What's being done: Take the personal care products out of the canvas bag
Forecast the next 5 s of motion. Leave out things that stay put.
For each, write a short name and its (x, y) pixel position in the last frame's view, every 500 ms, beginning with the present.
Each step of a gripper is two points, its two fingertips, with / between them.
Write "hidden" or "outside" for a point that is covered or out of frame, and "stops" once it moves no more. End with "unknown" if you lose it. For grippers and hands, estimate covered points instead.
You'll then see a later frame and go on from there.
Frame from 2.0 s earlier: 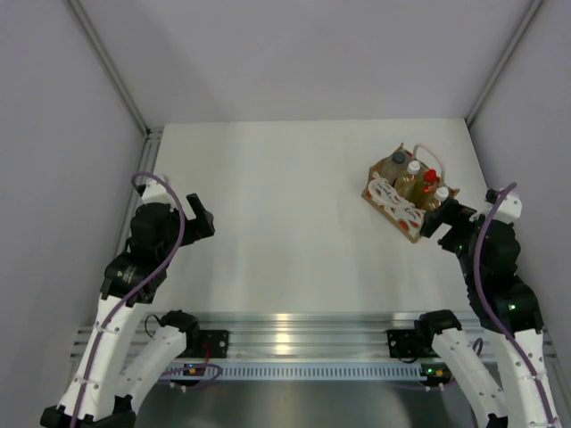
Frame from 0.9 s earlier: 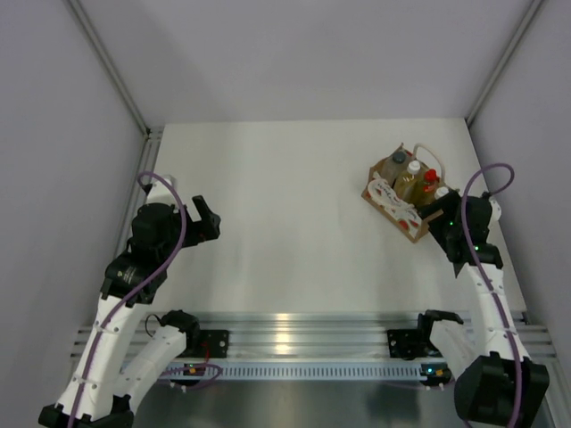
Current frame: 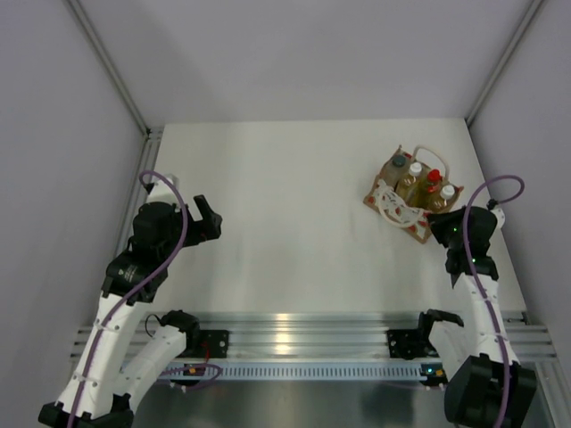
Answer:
amber bottle with white cap: (439, 202) (435, 209) (434, 212) (434, 212) (433, 212) (432, 214) (432, 215) (431, 216) (431, 214) (431, 207) (431, 196)
yellow bottle with red cap: (426, 190) (423, 196) (421, 199) (421, 199) hidden hidden hidden hidden hidden (419, 202) hidden
pale yellow bottle with white cap: (408, 183) (406, 188) (405, 190) hidden hidden hidden hidden hidden hidden hidden (403, 193)
robot's left gripper: (188, 224)/(220, 218) (190, 225)/(222, 217) (304, 207)/(336, 217) (404, 198)/(431, 218) (430, 196)/(452, 214) (433, 198)/(449, 211) (435, 201)/(444, 208) (435, 202)/(443, 210) (432, 202)/(441, 210) (437, 189)/(446, 197) (438, 168)/(448, 176)
robot's right gripper: (431, 216)/(431, 217) (424, 225)/(424, 225) (421, 228)/(421, 228) stops

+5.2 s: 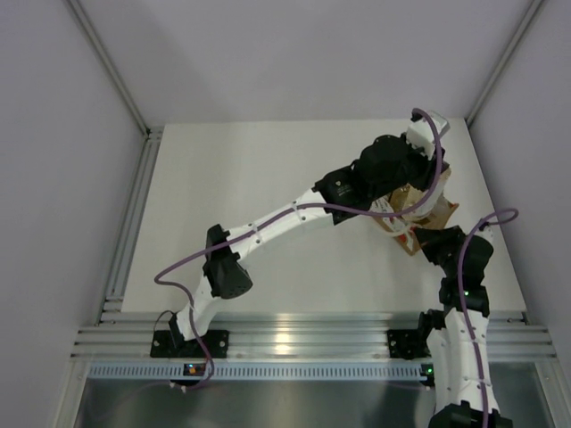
amber bottle with white cap: (431, 192) (374, 194) (310, 199) (277, 215) stops
robot's left gripper: (436, 156)/(447, 164) (388, 129)/(401, 137) (288, 152)/(301, 155) (271, 187)/(283, 189) (264, 187)/(290, 189) (322, 140)/(355, 149) (396, 172)/(419, 189) (421, 186)/(439, 201) (423, 183)/(434, 192) (424, 186)/(438, 198) (424, 190)/(434, 199)

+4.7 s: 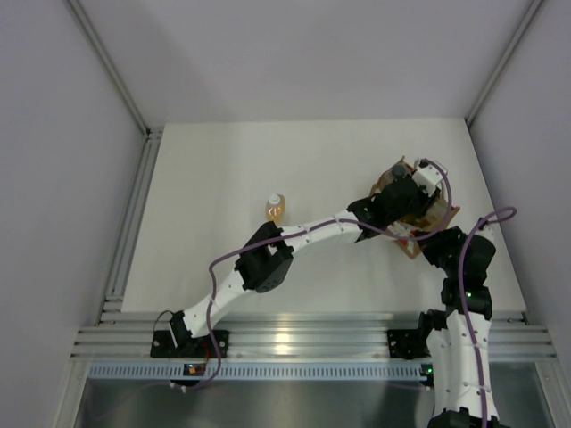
yellow bottle with red cap: (419, 207) (419, 205) (417, 198) (409, 183) (384, 168) (331, 176) (300, 187) (302, 188) stops
robot's left gripper: (424, 191)/(433, 199) (423, 191)/(433, 199) (426, 183)/(438, 192) (429, 164)/(442, 173) (386, 126)/(403, 133) (321, 155)/(335, 160) (293, 160)/(306, 162) (296, 165)/(311, 167) (302, 153)/(333, 157) (387, 144)/(414, 163) (405, 167)/(424, 182)

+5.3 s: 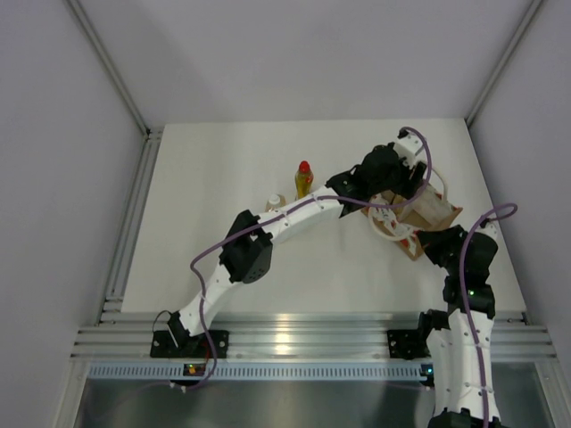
pale yellow bottle with white cap: (404, 197) (404, 197) (404, 197) (404, 198) hidden hidden (393, 180) (368, 160) hidden hidden (319, 224)
robot's left gripper: (405, 170)/(422, 183) (405, 172)/(422, 185) (409, 182)/(423, 192) (411, 183)/(420, 189) (417, 193)/(425, 200) (413, 182)/(422, 188) (405, 148)/(416, 153) (352, 129)/(366, 133) (322, 192)/(333, 196) (317, 196)/(328, 198) (311, 197)/(334, 200)

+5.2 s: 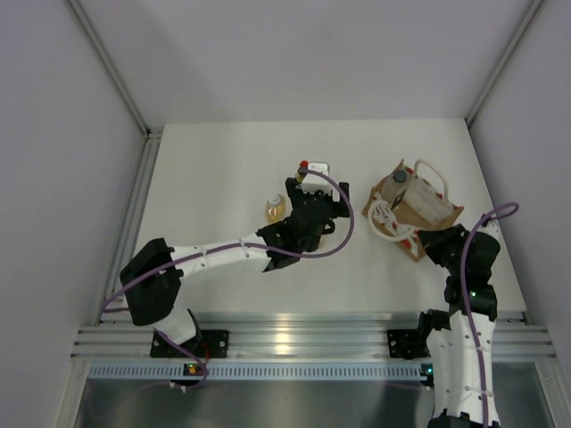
robot's left gripper: (310, 186)/(345, 189) (372, 157)/(406, 173) (379, 180)/(403, 194) (375, 183)/(397, 194) (380, 187)/(403, 200) (382, 186)/(405, 200) (389, 180)/(413, 194) (387, 180)/(410, 194) (379, 185)/(401, 196) (379, 184)/(401, 196) (382, 184)/(405, 198)

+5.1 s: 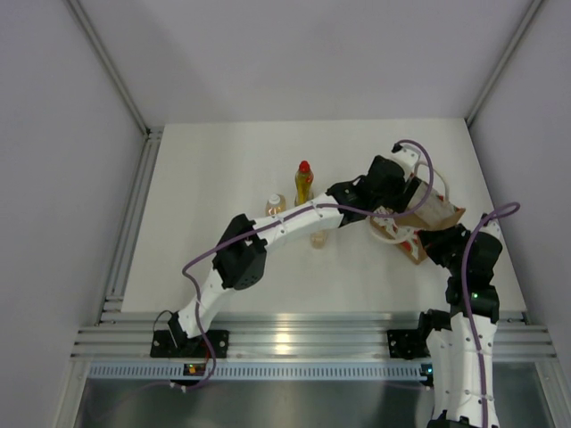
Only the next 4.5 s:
robot's left gripper: (383, 183)/(406, 197) (385, 181)/(409, 195) (385, 181)/(408, 194) (384, 181)/(408, 194) (383, 186)/(405, 199) (388, 184)/(410, 197) (395, 182)/(410, 191) (396, 182)/(411, 191) (399, 177)/(414, 187) (394, 166)/(410, 175)

